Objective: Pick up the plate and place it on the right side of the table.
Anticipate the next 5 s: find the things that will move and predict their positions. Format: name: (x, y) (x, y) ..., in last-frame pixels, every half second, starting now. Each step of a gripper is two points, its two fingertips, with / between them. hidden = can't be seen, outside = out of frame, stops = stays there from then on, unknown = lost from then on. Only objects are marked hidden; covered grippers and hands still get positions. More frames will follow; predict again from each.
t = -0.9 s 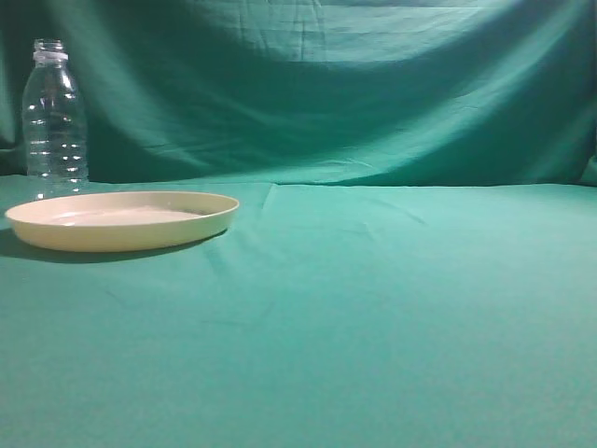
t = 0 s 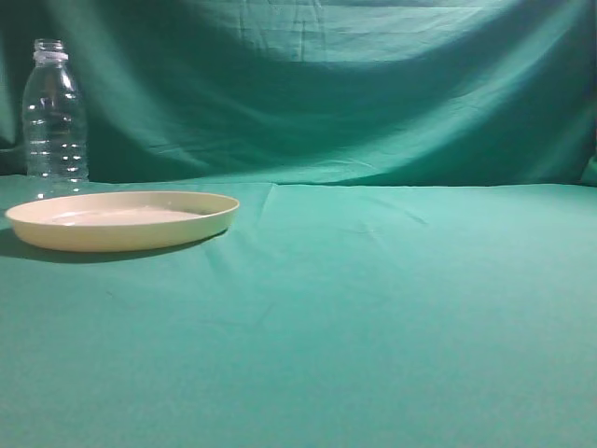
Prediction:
cream round plate: (122, 220) (122, 220) (122, 220) (122, 220) (128, 219) (152, 212) (176, 205) (218, 202) (336, 213) (453, 223) (551, 232)
black robot gripper: outside outside outside outside (289, 88)/(303, 91) (287, 117)/(299, 118) (285, 145)/(295, 144) (283, 168)/(292, 165) outside outside outside

